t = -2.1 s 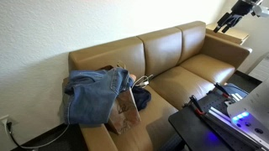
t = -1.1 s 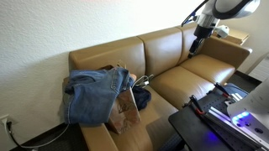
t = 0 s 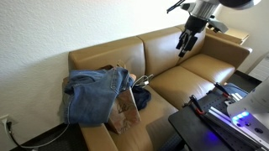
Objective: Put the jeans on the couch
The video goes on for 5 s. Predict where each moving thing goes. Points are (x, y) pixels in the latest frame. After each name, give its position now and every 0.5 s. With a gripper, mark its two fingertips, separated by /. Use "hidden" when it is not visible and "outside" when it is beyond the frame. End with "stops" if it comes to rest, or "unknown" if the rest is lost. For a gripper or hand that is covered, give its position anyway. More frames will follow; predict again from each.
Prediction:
gripper: (177, 49)/(180, 56) (176, 45)/(180, 53) (156, 69)/(165, 81) (136, 62)/(142, 76) (136, 64)/(141, 78) (130, 70)/(136, 84) (132, 61)/(138, 74) (126, 77)/(131, 92) (130, 67)/(132, 81) (133, 61)/(133, 74) (137, 79)/(134, 93)

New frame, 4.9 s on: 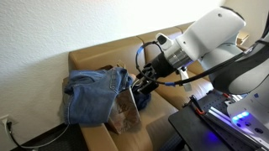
gripper: (137, 78)/(135, 93) (138, 75)/(135, 89) (137, 67)/(137, 84) (139, 80)/(136, 96) (142, 96)/(139, 112) (136, 94)/(131, 105) (125, 76)/(122, 90) (123, 80)/(122, 96) (125, 77)/(121, 94) (130, 73)/(126, 89) (133, 61)/(130, 75)

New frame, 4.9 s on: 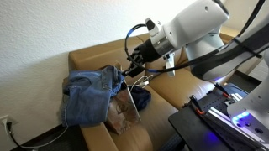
gripper: (128, 60)/(124, 74) (142, 67)/(143, 82) (142, 66)/(143, 81) (135, 65)/(138, 81) (121, 56)/(127, 73) (113, 53)/(120, 71) (117, 70)/(125, 88) (122, 76)/(129, 93) (122, 76)/(129, 93) (122, 71)/(129, 87) (113, 72)/(119, 88)

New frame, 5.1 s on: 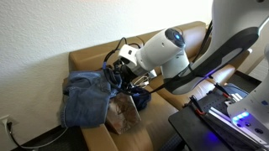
blue jeans: (89, 97) (88, 97) (88, 96) (96, 75) (105, 54) (109, 48) (120, 43) (130, 38) (140, 35) (145, 33) (169, 31)
gripper: (112, 74)/(119, 89) (112, 77)/(115, 86) (112, 79)/(113, 81) (112, 39)/(111, 41) (121, 6)/(120, 7) outside outside outside outside outside outside

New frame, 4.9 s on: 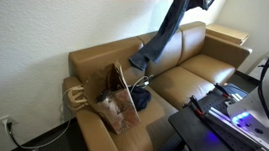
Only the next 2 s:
blue jeans: (166, 31) (183, 35) (182, 43) (179, 52) (177, 59)
gripper: outside outside (186, 31)/(185, 30) (182, 47)/(182, 47) (183, 38)/(182, 36)

